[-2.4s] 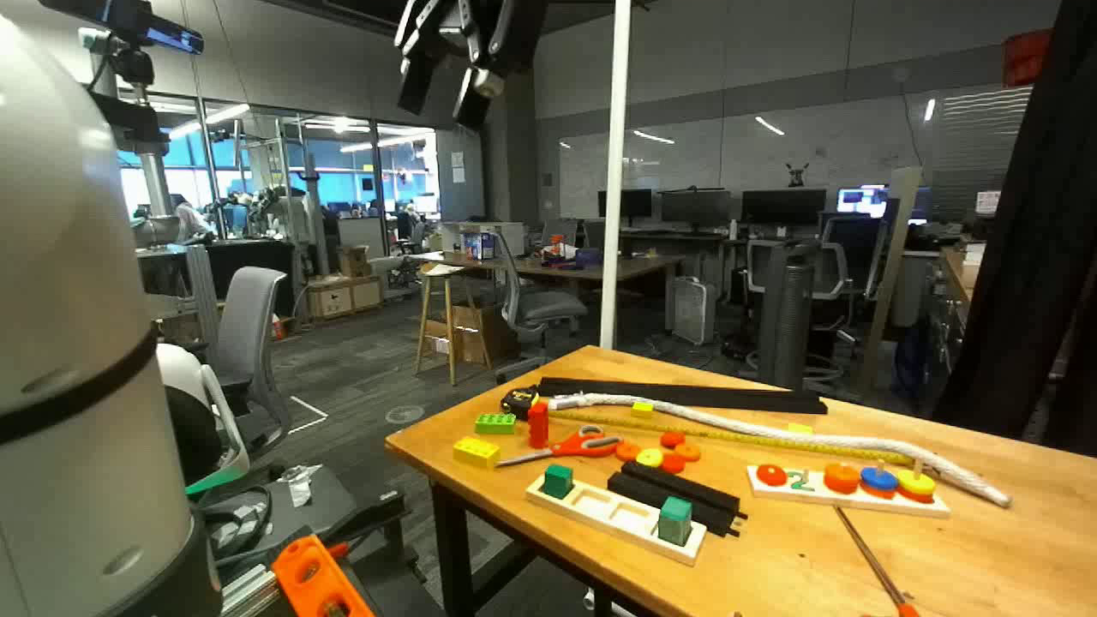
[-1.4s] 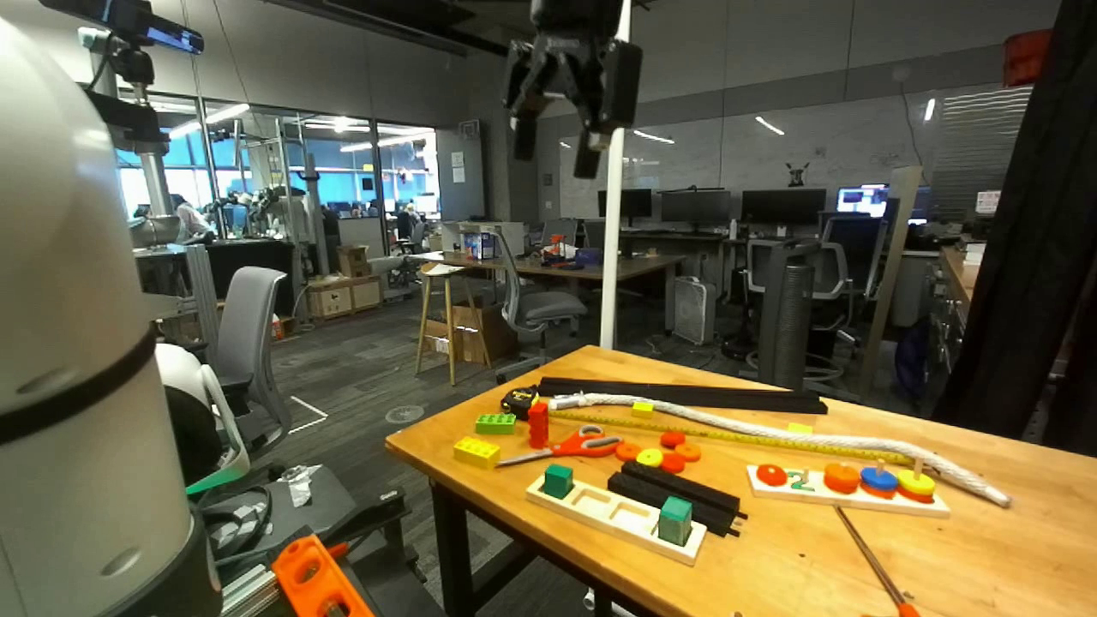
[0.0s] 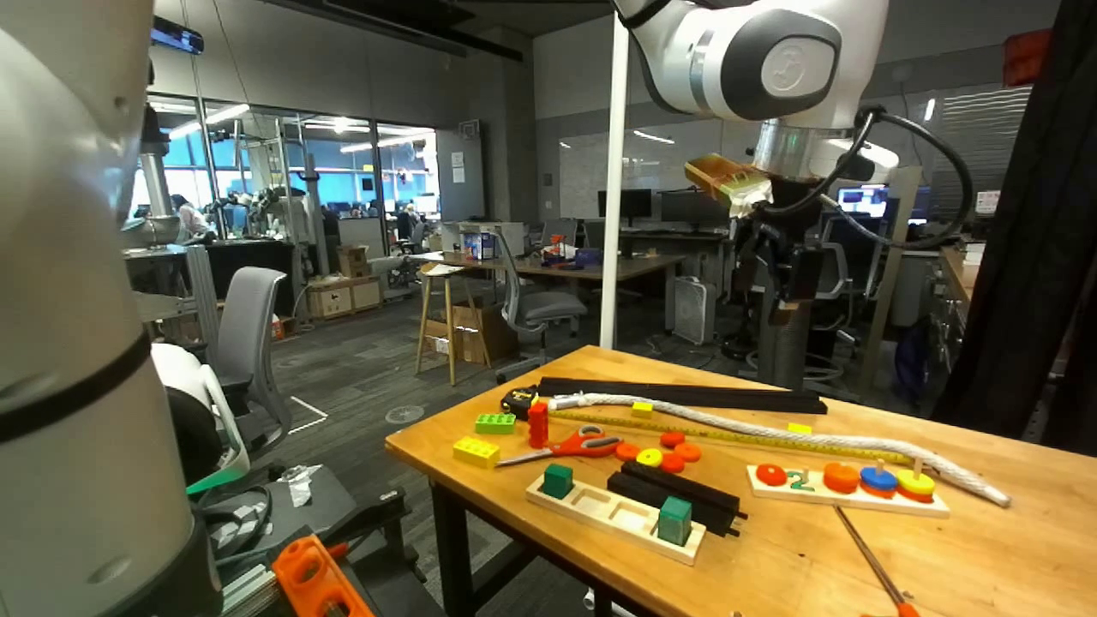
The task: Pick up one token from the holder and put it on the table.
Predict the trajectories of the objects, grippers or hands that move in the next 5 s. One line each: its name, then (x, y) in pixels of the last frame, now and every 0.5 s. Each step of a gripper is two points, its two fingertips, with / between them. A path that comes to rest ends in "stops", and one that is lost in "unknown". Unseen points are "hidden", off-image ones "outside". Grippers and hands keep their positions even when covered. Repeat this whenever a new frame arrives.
orange ring token: (842, 475) (842, 475) (842, 475) (842, 475) (842, 475) (842, 475) (841, 475) (840, 475) (838, 467) (824, 446) (792, 430)
gripper: (777, 323)/(744, 291) (825, 362)/(798, 327) (849, 412)/(821, 376) (865, 448)/(835, 411) (870, 480)/(839, 441) (875, 494)/(843, 454) (873, 497)/(842, 458) (861, 493)/(847, 475) (859, 490)/(846, 473) (847, 460)/(834, 445) (800, 442)/(787, 428)

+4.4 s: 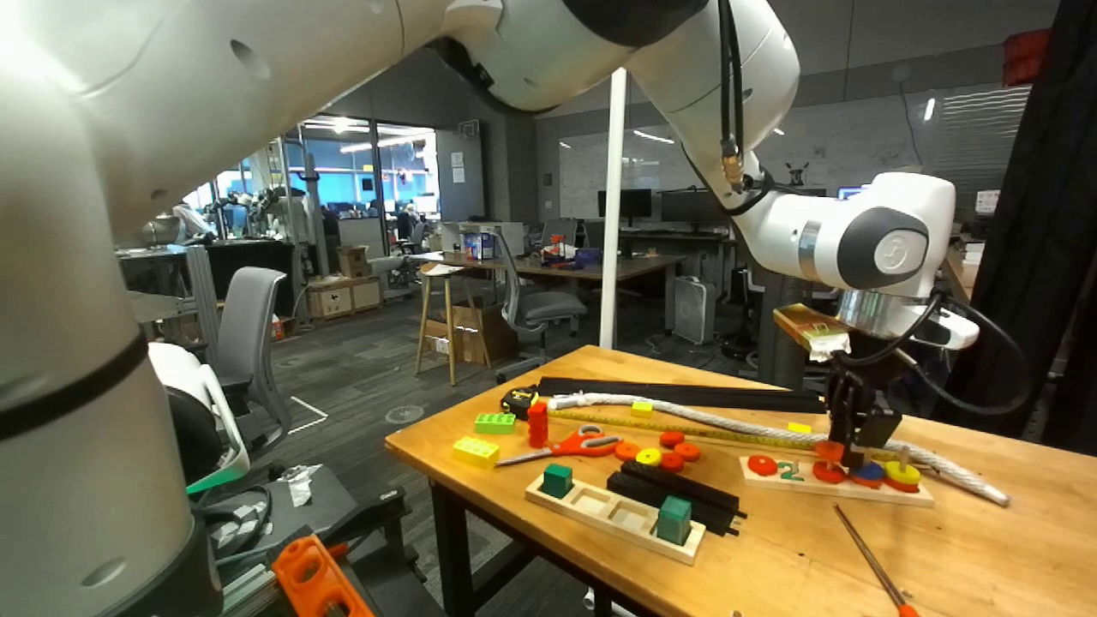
orange ring token: (831, 451) (796, 429) (778, 436) (769, 449) (772, 470) (769, 483) (766, 491) (763, 500) stops
gripper: (851, 467)/(838, 451) (810, 443)/(798, 429) (778, 448)/(766, 435) (785, 463)/(773, 448) (787, 491)/(775, 474) (784, 500)/(773, 482) (789, 505)/(769, 469) (795, 457)/(765, 420) (734, 336)/(688, 310) (627, 244)/(568, 222) (544, 194)/(461, 181)

